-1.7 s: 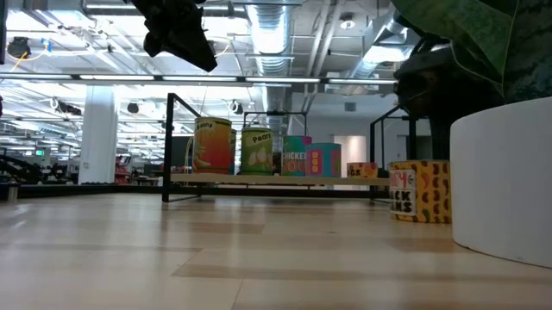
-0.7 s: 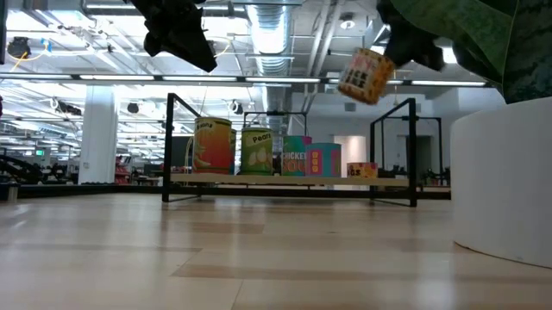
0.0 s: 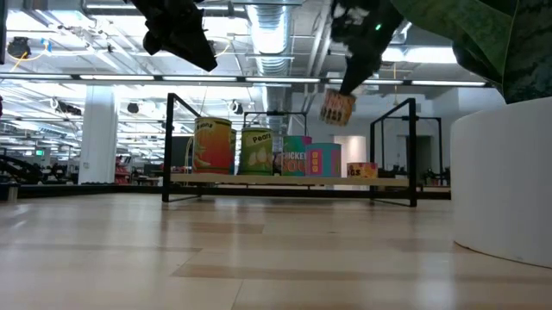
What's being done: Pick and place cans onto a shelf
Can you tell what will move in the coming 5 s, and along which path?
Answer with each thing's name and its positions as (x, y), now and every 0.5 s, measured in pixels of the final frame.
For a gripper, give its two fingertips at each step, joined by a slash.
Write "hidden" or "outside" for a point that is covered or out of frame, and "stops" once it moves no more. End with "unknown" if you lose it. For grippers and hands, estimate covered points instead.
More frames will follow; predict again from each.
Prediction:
orange spicy black beans can: (337, 108) (329, 137) (325, 155) (328, 157) (330, 158) (331, 160) stops
robot's right gripper: (342, 95)/(342, 95) (329, 129)/(329, 129) (326, 145)/(326, 145) (328, 147)/(328, 147) (327, 147)/(327, 147) (325, 149)/(326, 149) (325, 156)/(326, 156) (323, 145)/(325, 145) (325, 128)/(325, 130) (332, 152)/(332, 154) (326, 151)/(327, 153)

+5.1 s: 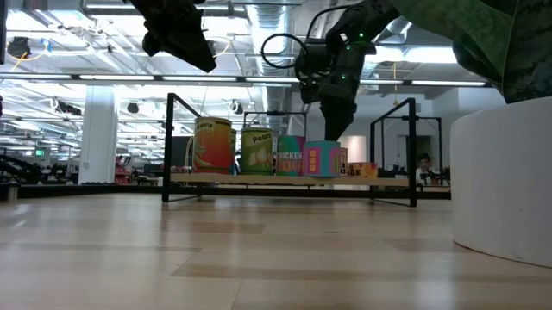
robot's right gripper: (326, 151)/(327, 153) (325, 151)/(326, 152) (325, 157)/(326, 159) (323, 158)/(324, 159) (322, 158)/(324, 158) (322, 158)/(324, 158) (326, 159)/(328, 159) (323, 156)/(325, 157) (318, 104)/(319, 106) (292, 135)/(293, 137) (296, 148)/(298, 149)

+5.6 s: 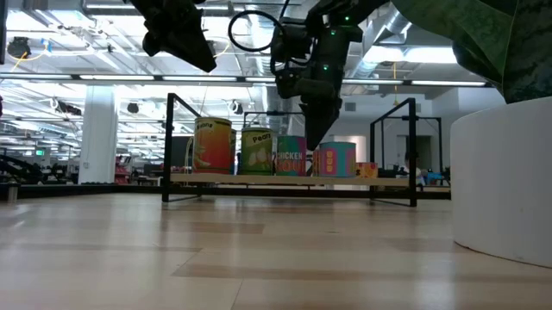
robot's left gripper: (211, 71)/(214, 69) (212, 71)/(214, 69) (211, 71)/(214, 69) (211, 71)/(214, 69) (211, 71)/(214, 69) (211, 71)/(214, 69) (211, 71)/(213, 70) (212, 71)/(213, 69) (200, 24)/(200, 21) outside outside
robot's right gripper: (307, 153)/(309, 154) (316, 135)/(317, 136) (345, 151)/(344, 152) (342, 154)/(342, 156) (342, 156)/(341, 157) (343, 153)/(343, 155) (405, 74)/(402, 79) (431, 10)/(428, 17) outside outside outside

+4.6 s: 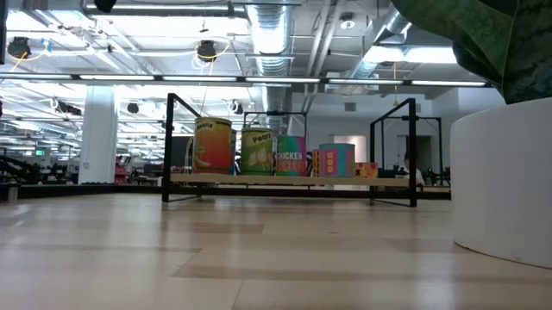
robot's left gripper: outside outside outside outside outside (186, 15)/(186, 10) (190, 23)/(191, 18) stops
robot's right gripper: outside outside outside (372, 7)/(374, 10) (324, 82)/(324, 82) (321, 135)/(321, 135) (320, 148)/(320, 148) (324, 157)/(325, 157) (322, 157)/(322, 157) (322, 139)/(322, 139) (345, 143)/(345, 143)

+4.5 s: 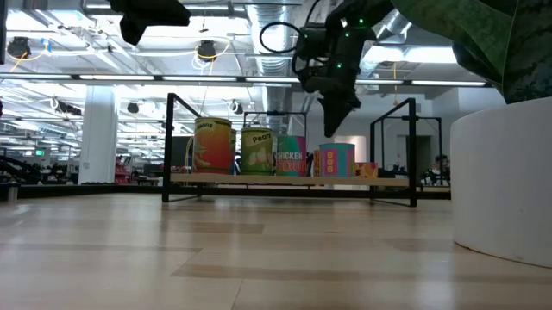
robot's left gripper: (190, 23)/(191, 18) (190, 23)/(191, 19) (190, 23)/(191, 19) (190, 24)/(191, 19) (190, 24)/(190, 20) (189, 26)/(189, 22) (188, 26)/(189, 22) (184, 29)/(184, 25) (154, 54)/(153, 49) (139, 69)/(138, 64) (137, 82)/(135, 78)
robot's right gripper: (322, 139)/(322, 139) (345, 143)/(345, 143) (357, 140)/(357, 141) (373, 70)/(373, 70) outside outside outside outside (461, 20)/(459, 23) (452, 71)/(450, 73) (447, 77)/(445, 79)

